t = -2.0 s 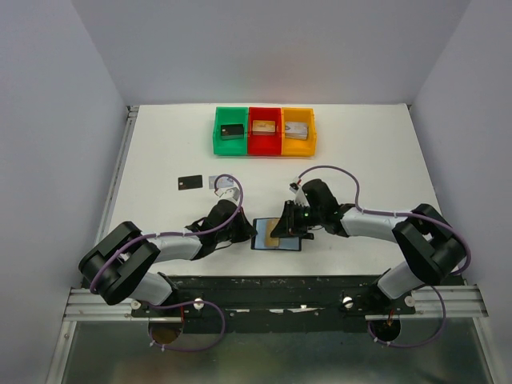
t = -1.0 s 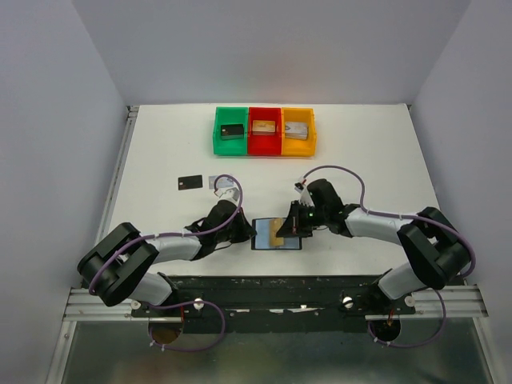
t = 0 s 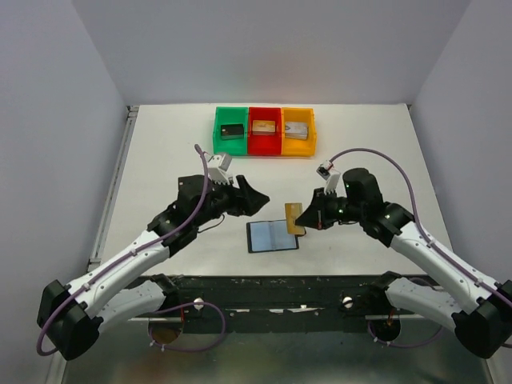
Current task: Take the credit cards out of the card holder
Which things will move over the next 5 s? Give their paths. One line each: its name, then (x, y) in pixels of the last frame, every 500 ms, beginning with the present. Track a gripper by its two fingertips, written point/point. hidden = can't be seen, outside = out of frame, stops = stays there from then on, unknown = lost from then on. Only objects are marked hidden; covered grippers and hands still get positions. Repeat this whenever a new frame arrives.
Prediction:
gold credit card: (294, 218) (289, 239) (280, 250) (277, 247) (273, 240) (262, 220) (259, 217) (255, 212) (257, 214) (268, 194) (263, 186)
robot's left gripper: (253, 196)/(268, 198) (265, 215)/(267, 229) (268, 230)/(268, 240) (270, 243)/(270, 243) (262, 236)/(262, 236) (252, 218)/(252, 218) (249, 217)/(249, 217) (246, 211)/(246, 211) (247, 213)/(247, 213) (232, 194)/(240, 203) (201, 218)/(219, 215)
robot's right gripper: (296, 222)/(296, 222) (293, 242)/(293, 242) (284, 252)/(284, 252) (280, 251)/(280, 251) (283, 238)/(288, 227) (269, 229)/(275, 223) (264, 222)/(266, 219) (265, 222)/(265, 220) (267, 219)/(267, 219) (277, 204)/(277, 204) (270, 190)/(270, 190)

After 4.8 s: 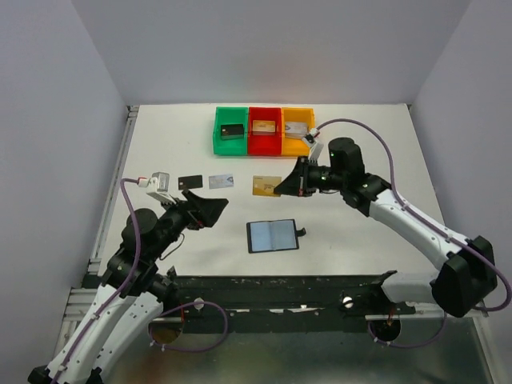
gold credit card: (266, 186) (257, 185) (254, 185) (251, 182) (250, 179) (251, 180) stops
robot's left gripper: (209, 200)/(226, 199) (193, 227)/(210, 224) (196, 231)/(214, 227) (196, 231)/(214, 226) (196, 231)/(214, 226) (197, 231)/(215, 226) (197, 230)/(216, 225) (197, 230)/(216, 225) (198, 230)/(217, 225) (216, 238)/(237, 234) (248, 237)/(268, 238)
robot's right gripper: (275, 191)/(275, 191) (261, 187)/(261, 187) (258, 186)/(258, 186) (256, 182)/(256, 182) (255, 180)/(255, 180) (257, 180)/(258, 181) (257, 180)/(260, 181) (260, 178)/(264, 180) (276, 177)/(280, 179) (282, 189)/(297, 185) (304, 233)/(322, 230)

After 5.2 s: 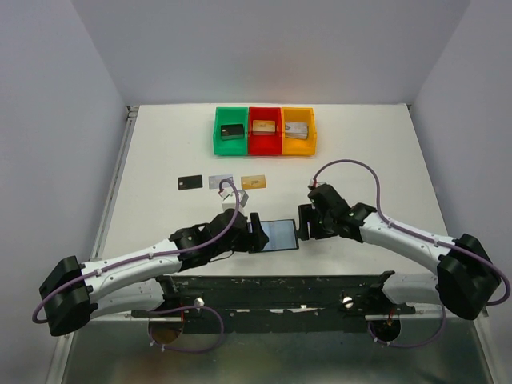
robot's left gripper: (249, 237)/(268, 238) (251, 238)/(268, 238) (251, 238)/(268, 238) (255, 234)/(275, 237) (264, 235)/(280, 239) (270, 236)/(285, 241) (270, 237)/(283, 241) (266, 229)/(279, 233) (270, 230)/(285, 234) (273, 234)/(287, 238) (273, 234)/(287, 238)
robot's right gripper: (299, 235)/(316, 233) (297, 233)/(308, 232) (302, 233)/(302, 233) (293, 229)/(293, 229) (294, 236)/(294, 236) stops

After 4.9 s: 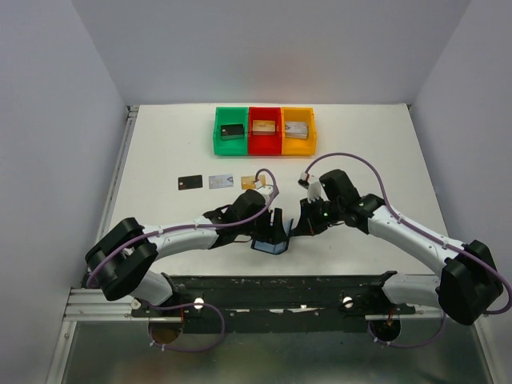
robot's left gripper: (273, 234)/(287, 238) (272, 233)/(288, 237) (273, 230)/(286, 234) (273, 232)/(285, 236) (273, 233)/(287, 236) (274, 235)/(286, 238) (270, 236)/(282, 239) (257, 230)/(270, 232) (262, 222)/(278, 227) (276, 236)/(290, 243) (277, 234)/(292, 241)

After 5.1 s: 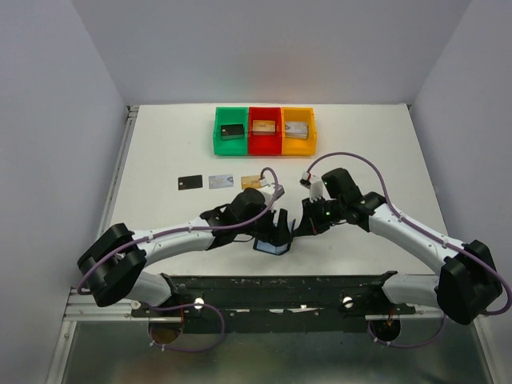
black card holder with blue sleeves: (274, 237) (275, 236) (276, 235) (275, 235) (275, 235) (275, 234) (276, 233) (276, 233) (276, 233) (280, 231) (286, 231)
robot's left gripper: (277, 232)/(292, 239) (273, 231)/(288, 237) (275, 231)/(290, 237) (275, 231)/(290, 237) (276, 232)/(292, 239) (276, 233)/(290, 239) (269, 227)/(285, 233) (261, 224)/(280, 230) (264, 226)/(282, 232) (263, 228)/(281, 233) (260, 226)/(276, 231)
robot's right gripper: (298, 233)/(298, 233) (300, 230)/(300, 230) (300, 229)/(300, 229) (300, 229)/(300, 229) (300, 229)/(300, 229) (300, 229)/(300, 229) (300, 229)/(300, 229) (300, 229)/(300, 229) (300, 229)/(300, 229) (308, 227)/(309, 227) (311, 219)/(322, 219)

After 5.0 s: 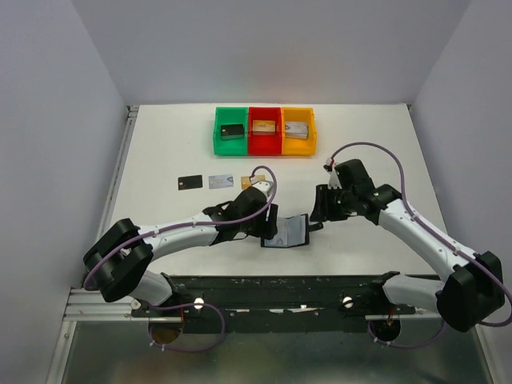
robot's left gripper: (260, 226)/(276, 231) (272, 223)/(277, 225) (272, 230)/(274, 230) (272, 230)/(274, 231) (271, 231)/(273, 231) (266, 229)/(272, 230) (270, 231)/(271, 231) stops
robot's right gripper: (311, 219)/(321, 218) (291, 224)/(293, 224) (288, 230)/(289, 231) (289, 233)/(291, 234) (289, 234)/(291, 235) (290, 228)/(293, 229) (285, 231)/(287, 232) (285, 234)/(288, 235) stops

